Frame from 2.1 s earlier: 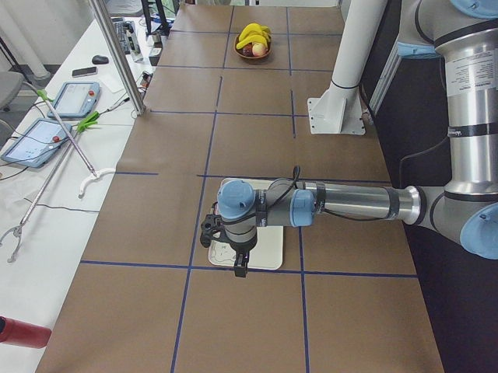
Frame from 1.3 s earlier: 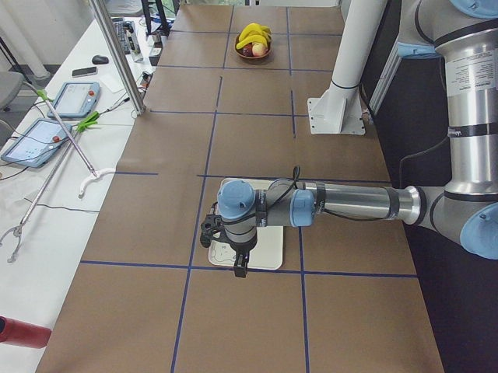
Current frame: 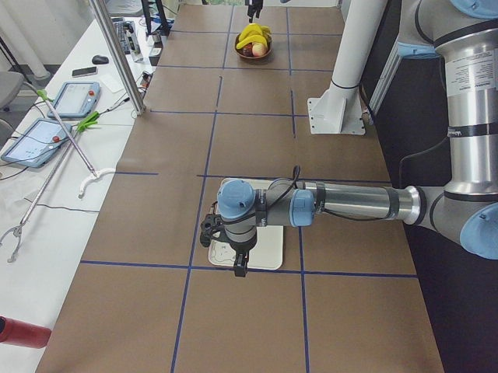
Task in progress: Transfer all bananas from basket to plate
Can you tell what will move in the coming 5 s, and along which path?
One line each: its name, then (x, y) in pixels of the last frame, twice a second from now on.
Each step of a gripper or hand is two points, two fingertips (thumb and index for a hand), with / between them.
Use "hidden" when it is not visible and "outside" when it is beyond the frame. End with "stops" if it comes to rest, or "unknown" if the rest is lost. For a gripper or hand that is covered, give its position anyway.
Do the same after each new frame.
yellow banana: (251, 30) (250, 30) (248, 30) (242, 29) (237, 27) (239, 35) (242, 44) (246, 54) (240, 74) (241, 78) (243, 80)
robot's left gripper: (243, 271)/(248, 243) (243, 270)/(248, 243) (243, 270)/(248, 243) (241, 268)/(247, 241) (219, 237)/(230, 213) (213, 195)/(220, 172) (228, 146)/(230, 125) (243, 107)/(236, 89) (243, 88)/(231, 73) (240, 83)/(226, 69) (245, 85)/(231, 72)
robot's right gripper: (251, 25)/(257, 20) (253, 31)/(258, 27) (254, 32)/(257, 30) (251, 26)/(253, 24) (244, 25)/(244, 24) (244, 37)/(244, 36) (244, 48)/(243, 48) (246, 60)/(244, 60) (252, 69)/(250, 69) (255, 74)/(254, 75) (257, 75)/(255, 75)

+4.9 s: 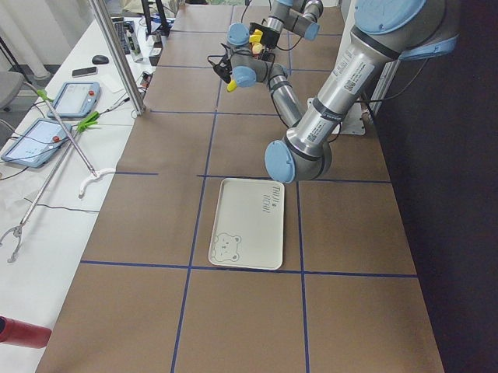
yellow banana: (244, 80) (242, 80) (241, 79) (239, 104) (238, 137) (237, 170) (236, 195) (235, 221) (234, 242) stops
robot's left gripper: (244, 85)/(231, 72) (243, 85)/(233, 75) (239, 83)/(234, 78) (235, 91)/(230, 86) (230, 123)/(225, 117) (229, 172)/(225, 167) (227, 225)/(223, 218) (228, 245)/(223, 234) (225, 245)/(218, 221) (221, 237)/(216, 213) (221, 237)/(216, 212)
robot's right gripper: (257, 75)/(255, 75) (257, 75)/(256, 75) (258, 74)/(256, 74) (257, 67)/(254, 68) (247, 60)/(247, 58) (245, 55)/(243, 49) (245, 47)/(242, 39) (245, 44)/(242, 36) (251, 35)/(246, 27) (262, 27)/(255, 19) (266, 28)/(259, 21)

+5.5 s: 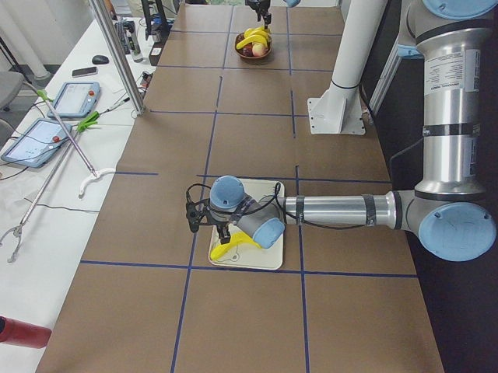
yellow banana: (258, 31) (257, 31) (255, 31) (250, 28) (245, 27) (239, 30) (232, 33) (239, 46) (248, 60) (254, 71) (257, 75)
robot's left gripper: (222, 236)/(216, 212) (222, 237)/(217, 212) (222, 237)/(217, 212) (222, 237)/(217, 212) (222, 235)/(217, 211) (218, 225)/(216, 200) (217, 193)/(218, 169) (219, 155)/(217, 132) (232, 114)/(223, 95) (242, 96)/(232, 79) (249, 90)/(239, 73)
robot's right gripper: (266, 30)/(259, 24) (265, 33)/(259, 27) (265, 35)/(261, 31) (263, 33)/(260, 30) (256, 25)/(254, 22) (246, 26)/(244, 23) (244, 43)/(243, 42) (248, 57)/(248, 56) (253, 68)/(252, 69) (260, 77)/(260, 78) (265, 82)/(265, 84)

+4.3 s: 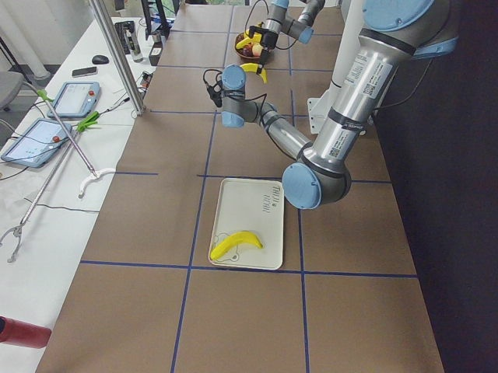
yellow banana: (254, 70) (256, 74) (258, 76) (258, 76) (259, 77) (259, 77) (261, 78) (255, 101) (243, 142) (232, 183) (230, 219)
human hand on the right: outside outside (116, 14)/(119, 17) (97, 15)/(101, 18) (78, 16)/(82, 19) (63, 21)/(68, 24) (60, 36)/(65, 38) outside outside outside outside
robot's left gripper: (239, 100)/(229, 82) (247, 91)/(237, 74) (252, 88)/(242, 72) (253, 87)/(244, 71) (253, 85)/(246, 73) (252, 82)/(248, 76) (251, 83)/(248, 77) (245, 93)/(242, 87) (230, 130)/(226, 124) (228, 188)/(224, 181) (226, 223)/(222, 216)
robot's right gripper: (258, 74)/(257, 75) (264, 81)/(264, 82) (266, 83)/(266, 84) (267, 83)/(266, 84) (267, 83)/(267, 85) (267, 84)/(267, 85) (268, 79)/(266, 82) (263, 70)/(262, 73) (251, 65)/(251, 64) (247, 64)/(246, 60) (247, 64)/(246, 60)

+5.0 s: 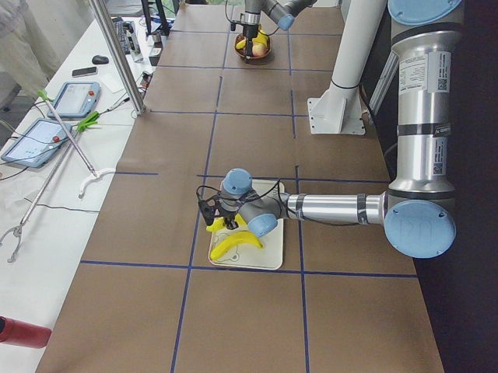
robot's left gripper: (225, 225)/(222, 217) (223, 233)/(218, 215) (221, 220)/(216, 196) stops
robot's right gripper: (247, 64)/(246, 59) (246, 60)/(245, 55) (249, 44)/(247, 38) (254, 32)/(250, 26) (254, 31)/(251, 25) (256, 33)/(253, 26) (257, 33)/(255, 28) (258, 34)/(256, 30) stops

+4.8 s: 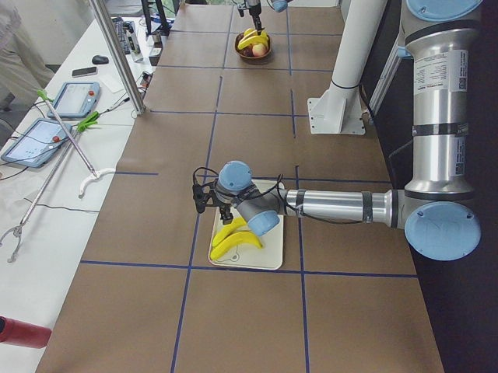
yellow banana: (249, 34) (244, 31) (238, 29) (233, 26) (229, 36) (226, 47) hidden hidden hidden hidden (240, 82)
robot's left gripper: (223, 218)/(218, 194) (223, 217)/(218, 194) (223, 217)/(218, 194) (223, 216)/(218, 193) (224, 207)/(219, 184) (221, 180)/(214, 159) (222, 145)/(214, 127) (233, 110)/(223, 96) (231, 89)/(219, 78) (233, 89)/(221, 79) (238, 92)/(226, 82)
robot's right gripper: (259, 37)/(258, 33) (257, 35)/(256, 31) (253, 29)/(252, 26) (244, 22)/(243, 18) (238, 24)/(237, 21) (238, 42)/(238, 39) (239, 59)/(240, 55) (243, 69)/(244, 65) (250, 78)/(251, 73) stops

